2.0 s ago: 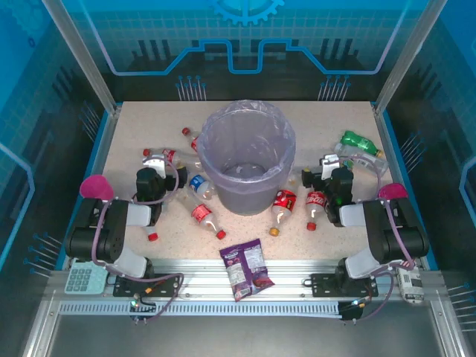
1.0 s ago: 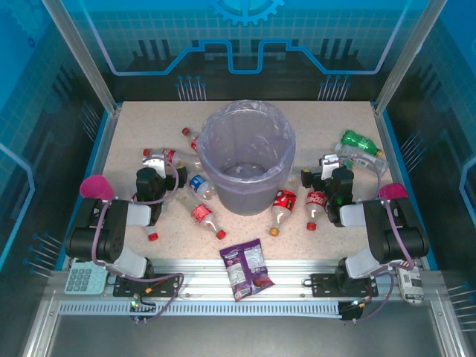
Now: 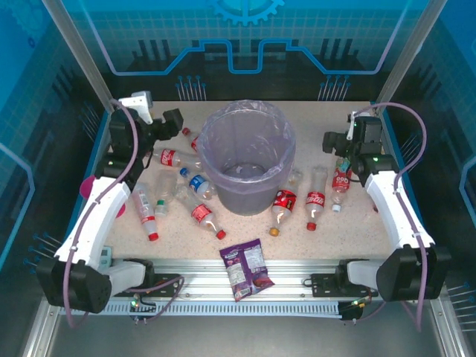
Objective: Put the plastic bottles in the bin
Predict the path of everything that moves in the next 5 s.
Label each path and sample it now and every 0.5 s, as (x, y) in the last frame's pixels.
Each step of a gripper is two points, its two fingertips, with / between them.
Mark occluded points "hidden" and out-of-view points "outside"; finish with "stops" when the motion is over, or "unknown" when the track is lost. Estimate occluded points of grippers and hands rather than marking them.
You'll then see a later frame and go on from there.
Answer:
white-capped bottle with red and green label: (341, 182) (341, 182) (338, 182) (336, 181) (337, 146) (284, 114) (258, 124) (243, 145) (241, 157) (241, 168) (242, 172)
robot's left gripper: (153, 115)/(176, 112) (193, 121)/(210, 122) (201, 135)/(216, 137) (203, 140)/(213, 141) (204, 139)/(212, 140) stops
robot's right gripper: (331, 139)/(360, 142) (337, 173)/(356, 178) (331, 176)/(348, 180) (333, 177)/(344, 180) (335, 152)/(346, 154) (290, 106)/(300, 102) (236, 131)/(244, 126) (240, 152)/(248, 146) (239, 162)/(251, 154) (236, 160)/(252, 149) (268, 127)/(289, 118)

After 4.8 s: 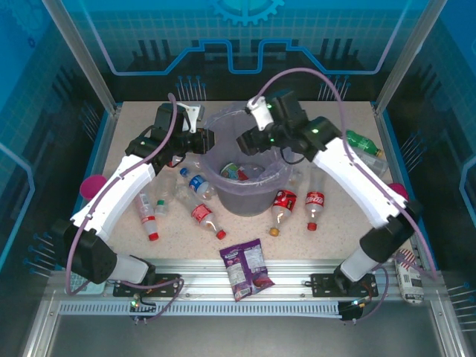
red-capped Coca-Cola bottle: (315, 196) (315, 196) (315, 196) (315, 196) (327, 151) (298, 107) (275, 121) (256, 149) (248, 163) (248, 168) (248, 169)
yellow-capped bottle with red label: (285, 200) (285, 200) (285, 200) (285, 200) (285, 200) (285, 200) (286, 201) (288, 202) (291, 203) stops
robot's right gripper: (242, 141)/(260, 129) (306, 146)/(327, 145) (310, 186)/(329, 188) (308, 192)/(322, 194) (317, 153)/(330, 155) (300, 96)/(314, 95) (233, 129)/(243, 123) (238, 158)/(247, 151) (238, 167)/(251, 157) (234, 161)/(249, 148) (265, 126)/(287, 112)

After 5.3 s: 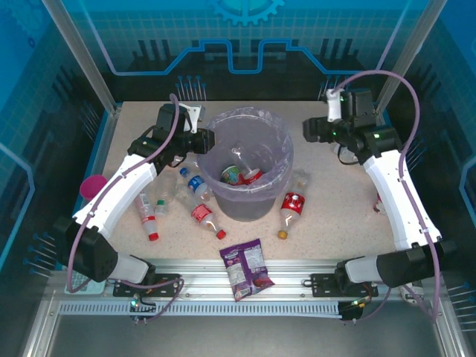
yellow-capped bottle with red label: (293, 203) (294, 204) (297, 202) (301, 201) (313, 183) (334, 135) (314, 113) (257, 131) (243, 161) (239, 179) (237, 180)
robot's right gripper: (308, 127)/(332, 124) (305, 181)/(325, 186) (292, 182)/(310, 189) (295, 185)/(308, 191) (307, 154)/(323, 158) (341, 106)/(361, 109) (317, 72)/(336, 69) (242, 103)/(256, 96) (225, 141)/(238, 135) (223, 154)/(240, 143) (219, 149)/(237, 132)

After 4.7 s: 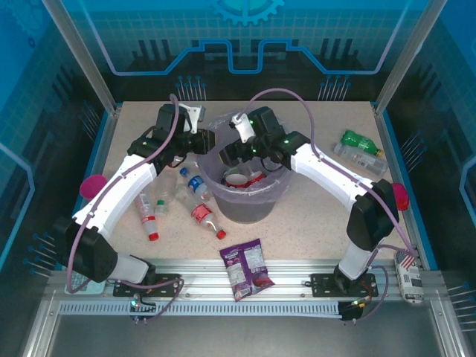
clear bottle with white cap: (362, 160) (362, 160) (362, 160) (362, 160) (362, 160) (359, 165) (351, 166) (344, 168) (340, 166) (338, 164) (336, 151)
robot's right gripper: (223, 154)/(241, 142) (231, 136)/(252, 115) (319, 107)/(346, 100) (342, 143)/(368, 134) (343, 150)/(367, 145) (330, 156)/(354, 155) (318, 165)/(343, 161) (340, 164)/(361, 180) (333, 159)/(346, 178) (327, 160)/(337, 174) (327, 154)/(337, 167)

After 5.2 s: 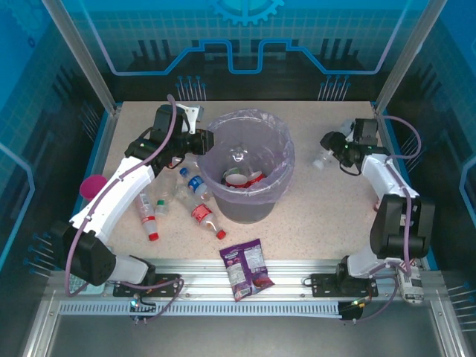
clear bottle with white cap: (336, 143) (324, 97) (281, 121) (237, 145) (235, 160) (232, 174) stops
robot's right gripper: (324, 142)/(336, 153) (310, 103)/(325, 102) (239, 132)/(250, 120) (232, 158)/(242, 147) (233, 170)/(244, 157) (232, 175)/(248, 159) (229, 158)/(244, 139) (256, 121)/(276, 102) (327, 111)/(353, 110) (352, 127)/(370, 134) (348, 131)/(366, 139)

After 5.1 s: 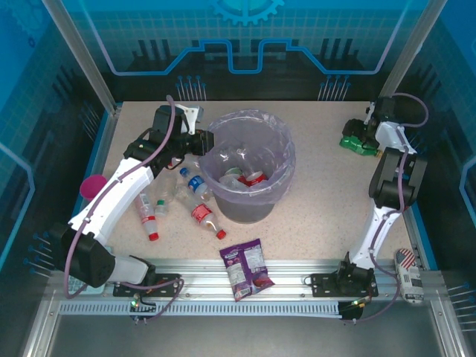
green plastic bottle: (360, 147) (354, 157) (348, 168) (341, 176) (335, 176) (332, 159) (317, 139) (282, 146) (247, 152) (261, 171) (270, 168)
robot's left gripper: (205, 138)/(212, 139) (205, 138)/(212, 139) (204, 137)/(210, 138) (203, 137)/(210, 138) (203, 137)/(210, 138) (203, 137)/(210, 138) (205, 138)/(212, 138) (212, 137)/(218, 137) (215, 132)/(221, 132) stops
robot's right gripper: (347, 133)/(365, 140) (319, 150)/(340, 154) (339, 165)/(362, 157) (325, 175)/(346, 169) (318, 178)/(333, 176) (321, 162)/(334, 161) (311, 113)/(325, 109) (242, 122)/(251, 113) (234, 153)/(244, 143) (237, 169)/(253, 154) (234, 159)/(252, 140)

